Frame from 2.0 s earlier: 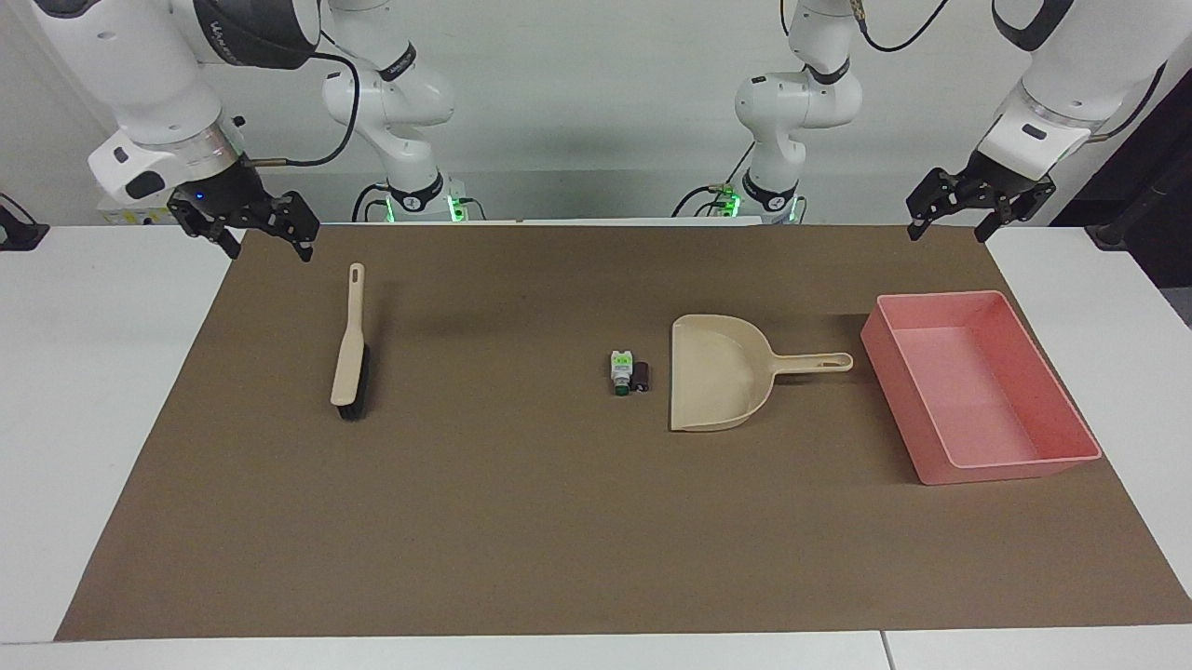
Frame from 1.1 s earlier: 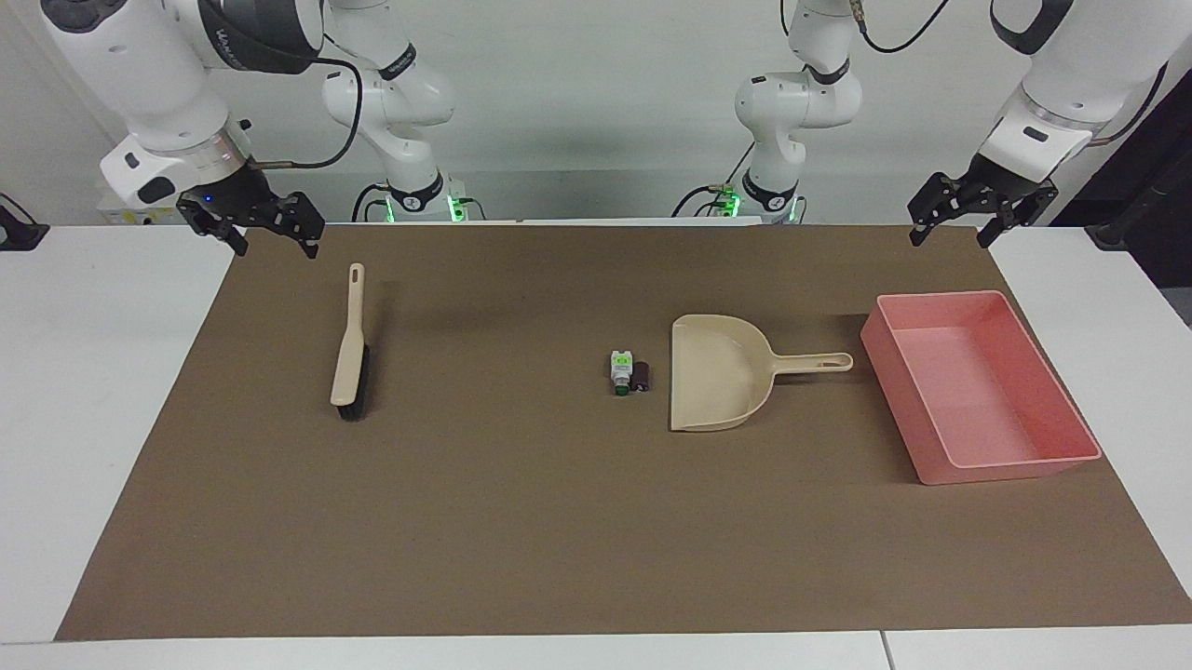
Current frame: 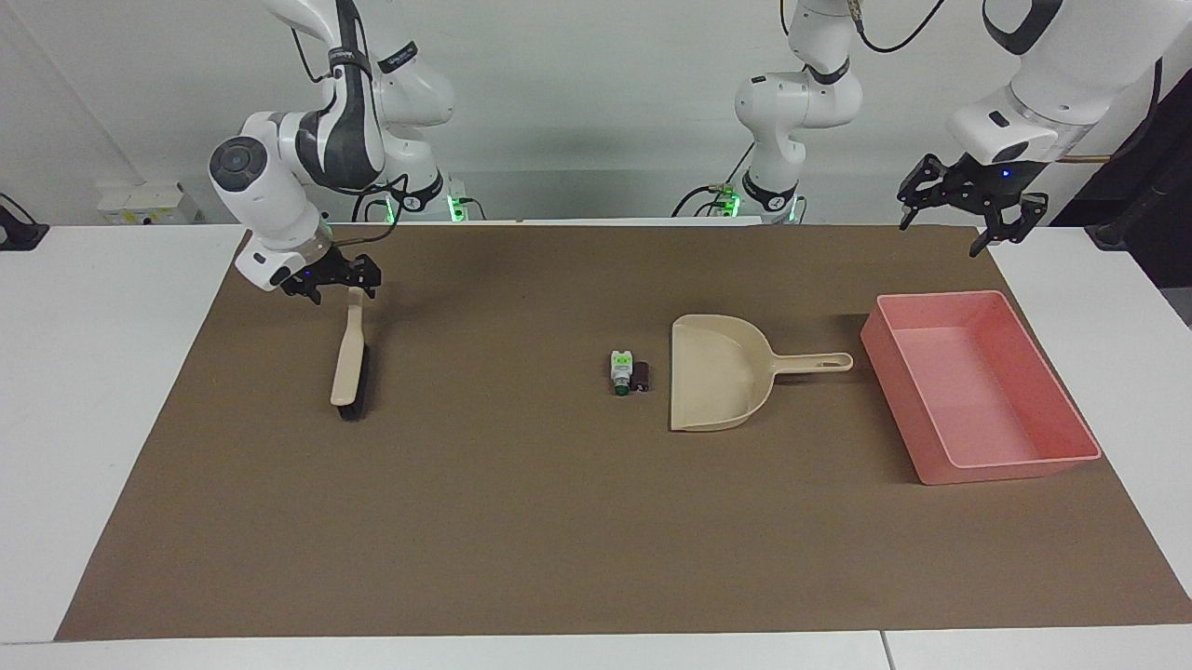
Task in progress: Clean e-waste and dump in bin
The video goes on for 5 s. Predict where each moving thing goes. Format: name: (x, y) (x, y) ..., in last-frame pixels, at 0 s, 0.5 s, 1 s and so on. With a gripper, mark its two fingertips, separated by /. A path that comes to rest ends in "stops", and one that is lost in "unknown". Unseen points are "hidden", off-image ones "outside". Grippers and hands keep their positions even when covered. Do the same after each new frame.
beige hand brush: (350, 350) (350, 350) (350, 350) (350, 350) (349, 350) (396, 341) (490, 340) (545, 351) (573, 356) stops
robot's left gripper: (911, 225)/(976, 248) (898, 235)/(945, 278) (837, 275)/(864, 320) (819, 313)/(838, 354) (806, 334)/(823, 376) (794, 343)/(810, 384) (786, 345)/(800, 385) (789, 361)/(794, 376) (802, 353)/(808, 368) (809, 346)/(813, 362) (791, 341)/(795, 357)
robot's right gripper: (319, 301)/(370, 296) (334, 303)/(377, 298) (337, 305)/(371, 301) (341, 303)/(367, 300) (347, 304)/(360, 303) (381, 289)/(395, 286) (477, 288)/(491, 287) (545, 300)/(558, 300) (566, 304)/(579, 304) stops

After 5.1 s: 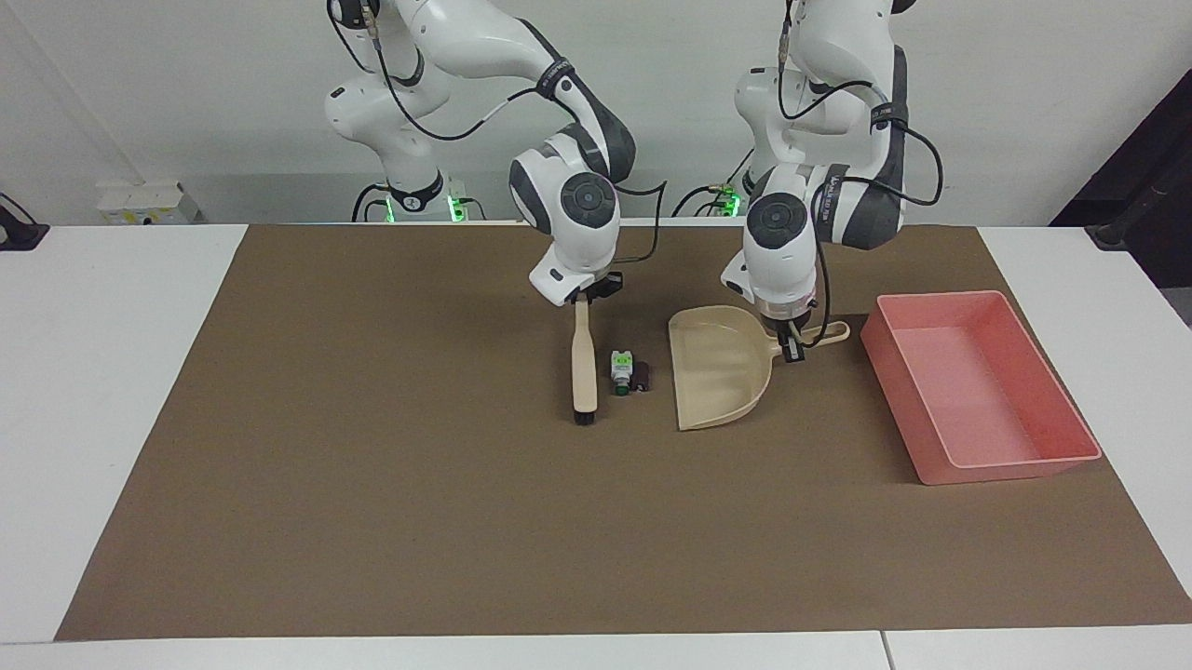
beige hand brush: (583, 356) (598, 354) (613, 352) (631, 352) (661, 355) (683, 351) (669, 344) (579, 355) (425, 355) (344, 361) (328, 364)
beige dustpan: (732, 363) (728, 363) (728, 363) (721, 361) (721, 361) (725, 363) (734, 367) (737, 369) (774, 356) (870, 340) (964, 336)
green and white push-button switch: (620, 372) (624, 372) (630, 370) (648, 370) (681, 371) (702, 373) (709, 380) (711, 380) (749, 369) (846, 352) (943, 348)
black capacitor: (641, 376) (643, 376) (649, 376) (666, 378) (700, 382) (730, 386) (728, 392) (732, 394) (783, 387) (887, 371) (985, 364)
robot's left gripper: (788, 342)/(793, 358) (786, 342)/(791, 358) (786, 343)/(791, 358) (779, 341)/(783, 357) (778, 341)/(782, 357) (783, 343)/(786, 359) (794, 355)/(796, 371) (798, 360)/(801, 375) (824, 345)/(828, 361) (941, 325)/(949, 342) (1053, 308)/(1064, 325)
robot's right gripper: (575, 302)/(588, 302) (588, 302)/(601, 302) (605, 302)/(618, 302) (624, 303)/(636, 303) (657, 305)/(669, 306) (685, 301)/(698, 301) (668, 296)/(682, 296) (586, 302)/(599, 302) (428, 290)/(442, 290) (327, 305)/(341, 304) (330, 310)/(344, 308)

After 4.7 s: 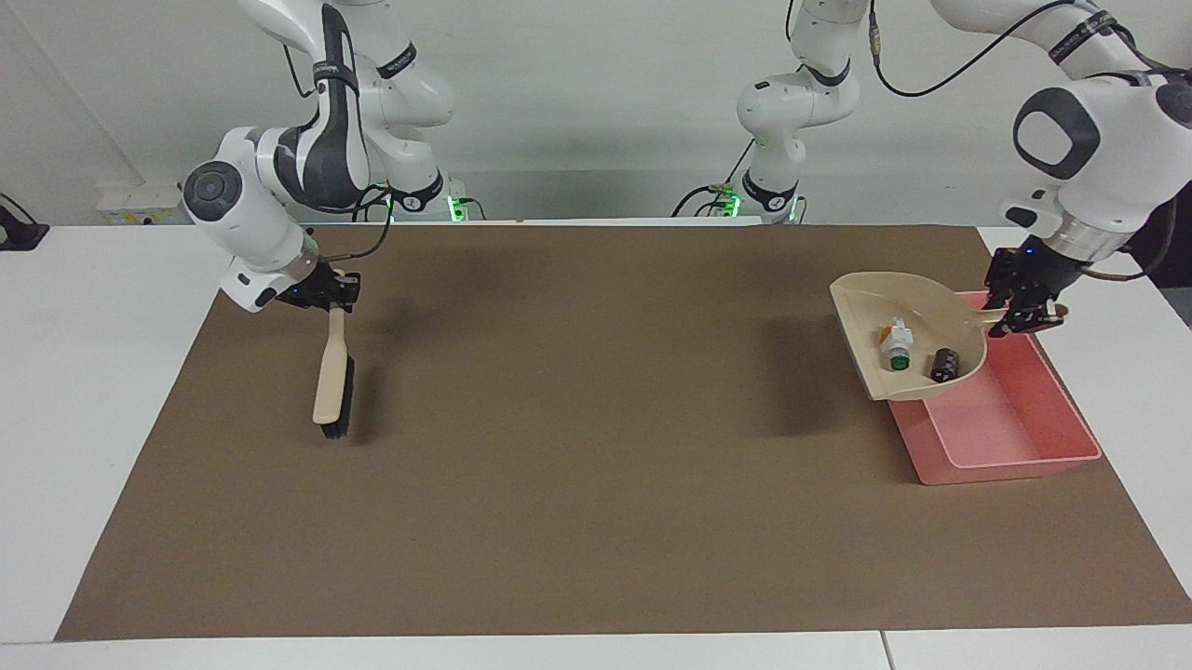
beige dustpan: (920, 333) (998, 339) (1028, 349) (1032, 348) (1009, 328) (931, 319) (797, 341) (776, 370) (768, 384) stops
green and white push-button switch: (898, 344) (977, 350) (947, 368) (921, 390) stops
black capacitor: (944, 365) (1016, 363) (979, 364) (934, 366) stops
robot's left gripper: (995, 315)/(1005, 331) (1082, 308)/(1094, 325) (1116, 315)/(1126, 333) (1111, 312)/(1119, 330) (1128, 265)/(1139, 283) (1009, 283)/(1018, 300) (861, 315)/(867, 332) (831, 352)/(836, 369) (828, 363)/(834, 380) (829, 333)/(854, 373) (849, 300)/(901, 323)
robot's right gripper: (333, 311)/(347, 310) (324, 309)/(338, 308) (328, 316)/(342, 316) (321, 315)/(347, 315) (289, 318)/(342, 318) (258, 294)/(319, 294) (219, 265)/(284, 267) (222, 257)/(285, 259) (221, 253)/(285, 255) stops

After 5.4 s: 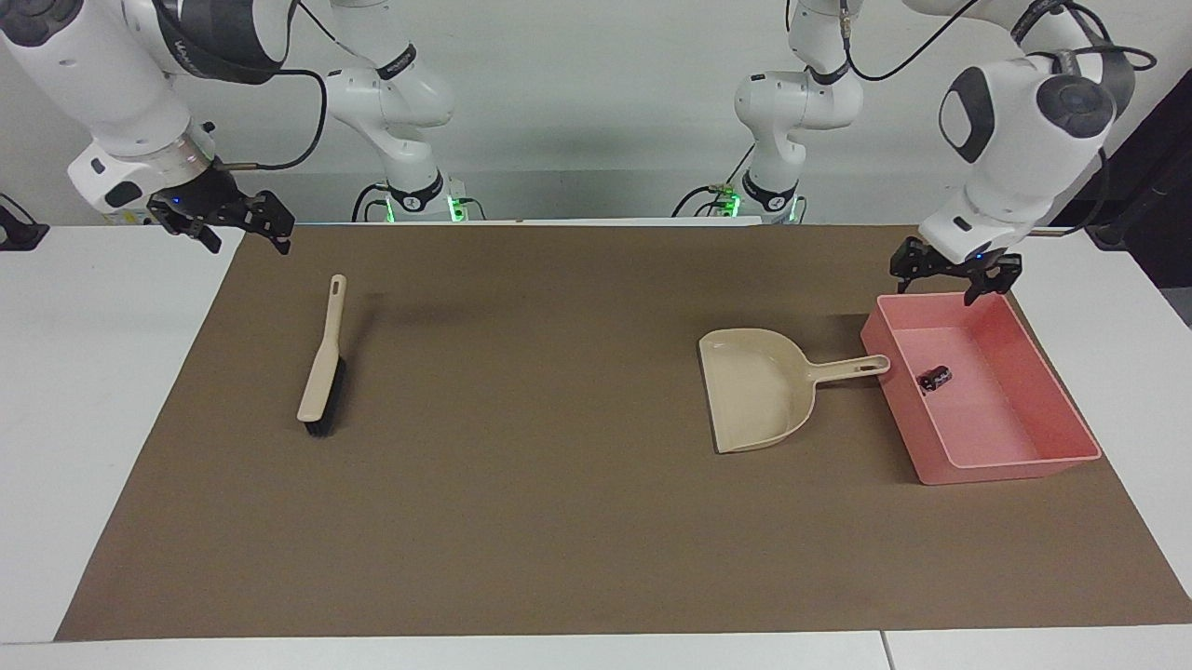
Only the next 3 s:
robot's left gripper: (909, 287)/(971, 297) (964, 241)/(1031, 246) (954, 227)/(1017, 228) stops

